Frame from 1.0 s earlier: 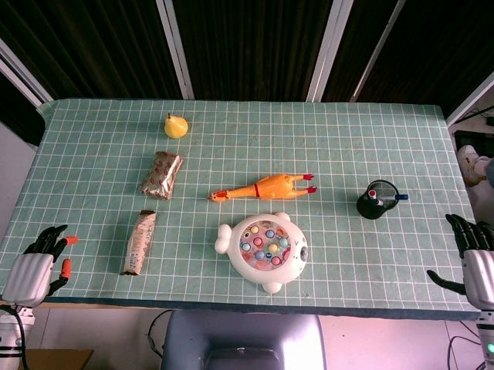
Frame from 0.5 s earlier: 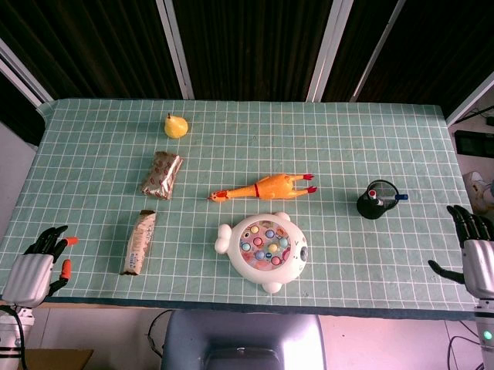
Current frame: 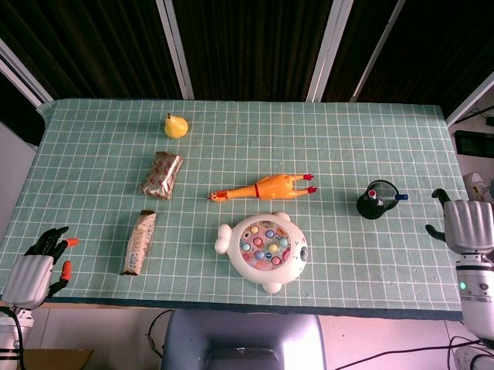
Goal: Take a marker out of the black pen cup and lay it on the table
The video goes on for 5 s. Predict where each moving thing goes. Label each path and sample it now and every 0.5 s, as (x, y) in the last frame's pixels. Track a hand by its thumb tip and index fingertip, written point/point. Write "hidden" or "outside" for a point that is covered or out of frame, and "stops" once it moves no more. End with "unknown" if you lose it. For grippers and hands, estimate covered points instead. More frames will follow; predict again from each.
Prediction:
white marker with blue cap: (389, 198) (389, 198) (389, 198) (389, 198) (389, 198) (388, 196) (386, 187) (361, 193) (352, 191) (341, 196) (332, 197)
right robot hand: (427, 227)/(434, 195) (415, 210)/(419, 189) (401, 203)/(403, 190) (403, 202)/(405, 190) (403, 200)/(406, 193) (403, 198)/(405, 193) (401, 194)/(405, 187) (372, 198)/(373, 189) (356, 197)/(353, 187) (358, 198)/(352, 176) (373, 215)/(366, 185)

